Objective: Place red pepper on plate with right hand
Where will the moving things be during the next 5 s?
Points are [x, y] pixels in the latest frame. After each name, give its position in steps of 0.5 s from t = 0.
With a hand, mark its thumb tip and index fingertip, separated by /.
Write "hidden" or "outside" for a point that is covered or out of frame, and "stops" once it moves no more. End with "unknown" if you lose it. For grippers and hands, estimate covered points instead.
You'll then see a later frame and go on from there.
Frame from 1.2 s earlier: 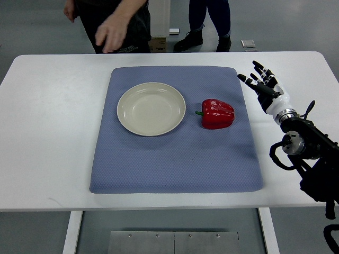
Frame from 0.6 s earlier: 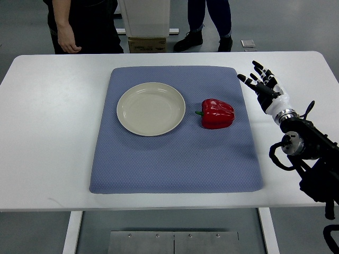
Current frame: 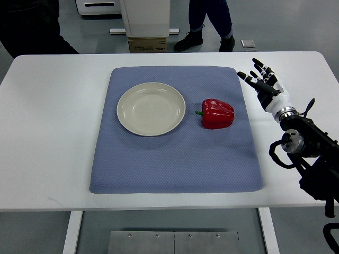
red bell pepper: [217, 114] [217, 114] [217, 114] [217, 114] [217, 114] [217, 114] [217, 114] [217, 114] [217, 110] [218, 99] [189, 89]
right robot hand: [238, 73]/[253, 59] [240, 72]/[256, 58] [240, 71]/[256, 56] [234, 72]/[248, 52] [222, 85]/[228, 55] [216, 107]/[211, 71] [216, 124]/[205, 91] [216, 129]/[204, 97] [214, 125]/[204, 95] [213, 112]/[205, 84] [184, 101]/[177, 73]

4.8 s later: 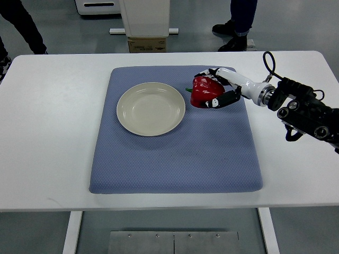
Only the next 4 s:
red bell pepper: [207, 92] [165, 85] [148, 94] [151, 106] [153, 110] [152, 118] stops
right robot hand: [202, 104]/[194, 76] [159, 97]/[153, 68] [144, 106]/[134, 77] [147, 119]/[137, 90] [149, 121]/[139, 92] [156, 116]/[147, 83] [179, 86]/[181, 55] [207, 70]/[219, 45] [223, 72]/[240, 54]

